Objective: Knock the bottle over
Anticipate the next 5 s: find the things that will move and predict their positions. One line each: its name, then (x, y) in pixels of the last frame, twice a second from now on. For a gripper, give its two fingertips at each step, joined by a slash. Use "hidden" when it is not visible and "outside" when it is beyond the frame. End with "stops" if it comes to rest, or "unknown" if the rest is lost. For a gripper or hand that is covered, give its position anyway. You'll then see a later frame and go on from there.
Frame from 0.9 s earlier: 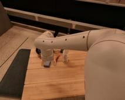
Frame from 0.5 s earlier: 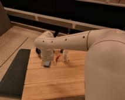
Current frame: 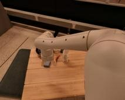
robot's right gripper: (44, 66)/(56, 65) (44, 66)/(56, 65) (44, 66)/(56, 65) (44, 65)/(56, 63) (47, 62)/(58, 60) (47, 62)/(59, 60) (58, 62)/(69, 61) (62, 60)/(73, 59) (64, 59)/(75, 58) (69, 59)/(81, 59) (70, 58)/(81, 58)

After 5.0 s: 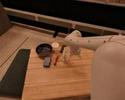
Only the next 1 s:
small clear bottle with white cap: (66, 55) (65, 53) (65, 50)
robot's right gripper: (70, 58)/(81, 58) (66, 59)/(76, 58) (67, 52)/(76, 49)

